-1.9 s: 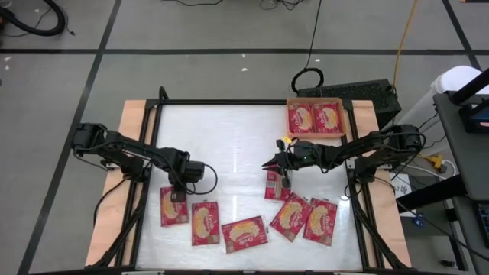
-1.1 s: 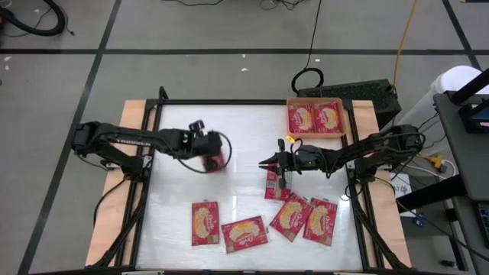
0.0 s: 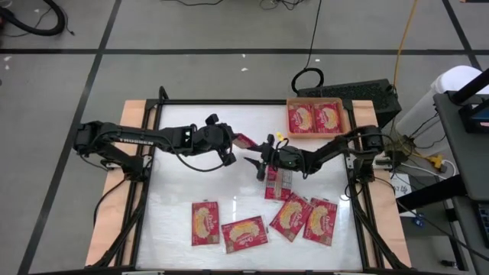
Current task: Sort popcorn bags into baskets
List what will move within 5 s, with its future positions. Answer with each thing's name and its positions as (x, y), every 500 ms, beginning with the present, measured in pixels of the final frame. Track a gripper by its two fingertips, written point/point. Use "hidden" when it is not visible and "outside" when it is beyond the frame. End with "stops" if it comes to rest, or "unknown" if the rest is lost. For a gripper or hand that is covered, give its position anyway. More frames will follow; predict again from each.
red popcorn bag: (242, 141) (246, 140) (247, 142) (247, 144) (248, 146) (253, 149) (255, 151) (256, 153) (251, 150) (247, 147) (238, 137)
robot's left gripper: (237, 135)/(237, 135) (239, 135)/(239, 135) (239, 136)/(239, 137) (241, 135)/(241, 135) (241, 135)/(241, 135) (242, 142)/(243, 146) (251, 139)/(254, 151) (252, 147)/(254, 157) (251, 149)/(252, 151) (241, 147)/(241, 148) (228, 136)/(229, 137)
robot's right gripper: (244, 157)/(247, 149) (257, 150)/(260, 142) (264, 148)/(267, 141) (259, 161)/(260, 153) (254, 154)/(255, 149) (259, 150)/(259, 149) (273, 151)/(273, 150) (265, 152)/(265, 151) (263, 151)/(263, 150) (264, 147)/(264, 144) (256, 147)/(258, 139)

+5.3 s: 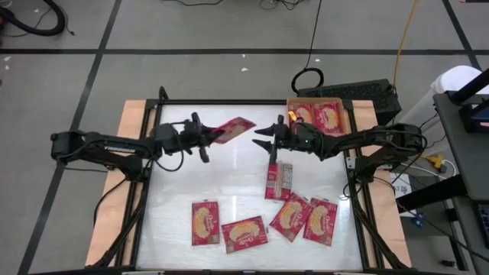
red popcorn bag: (231, 130) (235, 131) (238, 136) (249, 135) (272, 123) (303, 105) (317, 108) (325, 115) (324, 117) (319, 114) (320, 117)
robot's left gripper: (224, 129)/(225, 130) (227, 131)/(227, 131) (229, 135)/(229, 137) (232, 134)/(233, 141) (233, 138)/(235, 147) (234, 150)/(235, 157) stops
robot's right gripper: (253, 138)/(255, 131) (249, 137)/(250, 129) (240, 141)/(240, 135) (247, 137)/(247, 136) (280, 124)/(280, 123) (311, 105)/(311, 104) (328, 109)/(329, 108) (328, 114)/(329, 114) (328, 116)/(329, 115) (326, 114)/(330, 111) (305, 114)/(307, 112)

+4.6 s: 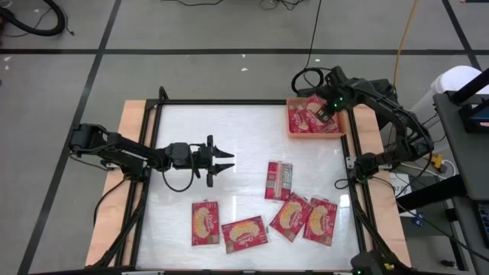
red popcorn bag: (318, 114) (320, 118) (325, 118) stops
red popcorn bag: (206, 223) (206, 223) (206, 223) (206, 223) (206, 223) (206, 223) (206, 223) (206, 223) (206, 223) (206, 222) (213, 205)
robot's left gripper: (235, 156)/(235, 164) (235, 153)/(235, 161) (235, 153)/(235, 161) (235, 154)/(235, 162) (235, 153)/(235, 161) (235, 153)/(235, 161) (235, 154)/(235, 161) (226, 188)/(225, 196) (215, 192)/(215, 206) (212, 201)/(211, 205) (221, 183)/(221, 184)
robot's right gripper: (325, 113)/(329, 109) (306, 116)/(308, 114) (324, 116)/(325, 115) (324, 115)/(325, 113) (323, 122)/(323, 122) (331, 119)/(331, 119) (311, 119)/(312, 119) (280, 147)/(280, 147) (280, 165)/(280, 165) (280, 164)/(280, 164) (278, 153)/(278, 153)

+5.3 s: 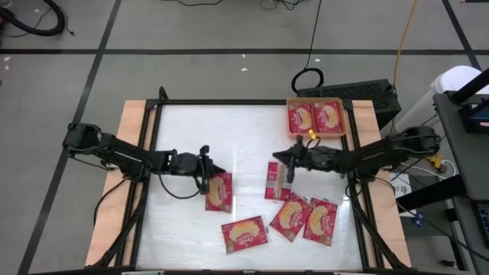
red popcorn bag: (219, 192) (222, 182) (222, 179) (231, 170) (228, 163) (228, 154) (226, 149) (227, 149) (234, 152) (246, 156) (247, 159)
robot's left gripper: (225, 171)/(225, 171) (228, 157)/(228, 157) (229, 157)/(229, 157) (228, 147)/(229, 153) (229, 147)/(230, 158) (227, 149)/(227, 149) (213, 144)/(213, 144) (214, 146)/(214, 146) (220, 145)/(220, 150) (232, 140)/(234, 148) (244, 148)/(245, 160)
robot's right gripper: (273, 155)/(273, 154) (242, 174)/(244, 167) (230, 178)/(231, 173) (239, 167)/(239, 167) (237, 160)/(237, 159) (239, 149)/(240, 145) (247, 154)/(249, 145) (244, 153)/(245, 145) (249, 153)/(249, 151) (257, 155)/(257, 154) (256, 158)/(256, 157)

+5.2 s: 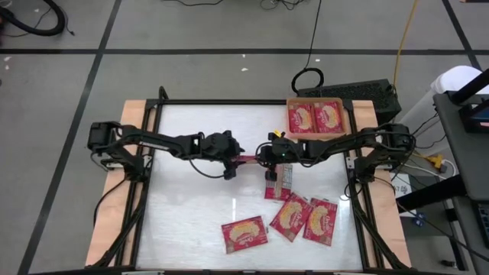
red popcorn bag: (248, 160) (241, 157) (229, 148) (227, 141) (237, 144) (239, 137) (239, 137) (239, 136) (239, 137) (242, 138) (261, 133)
robot's left gripper: (244, 151)/(246, 162) (242, 157)/(242, 157) (224, 144)/(224, 144) (221, 136)/(221, 137) (231, 139)/(231, 140) (232, 133)/(232, 135) (231, 133)/(231, 134) (232, 134)/(232, 136) (232, 133)/(232, 134) (233, 134)/(233, 138) (230, 138)/(232, 150)
robot's right gripper: (255, 158)/(255, 157) (252, 157)/(252, 155) (252, 153)/(253, 148) (250, 150)/(251, 145) (248, 149)/(248, 143) (247, 150)/(248, 143) (248, 145)/(250, 135) (248, 144)/(250, 134) (248, 145)/(250, 135) (249, 138)/(249, 138) (268, 130)/(268, 130)

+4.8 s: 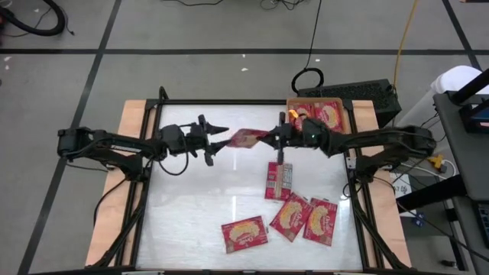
red popcorn bag: (247, 138) (279, 117) (294, 110) (299, 114) stops
robot's left gripper: (229, 130)/(232, 141) (234, 150)/(234, 161) (234, 155)/(235, 165) (234, 157)/(235, 166) (234, 157)/(235, 167) (234, 157)/(235, 167) (234, 158)/(234, 167) (234, 158)/(234, 167) (234, 160)/(234, 169) (227, 204)/(224, 216) (226, 221)/(222, 234)
robot's right gripper: (256, 136)/(256, 136) (287, 113)/(287, 113) (308, 102)/(308, 101) (307, 110)/(308, 109) (307, 113)/(308, 112) (308, 107)/(312, 102) (302, 110)/(305, 107) (301, 118)/(302, 117) (299, 112)/(300, 111) (277, 146)/(277, 144) (275, 161)/(275, 158)

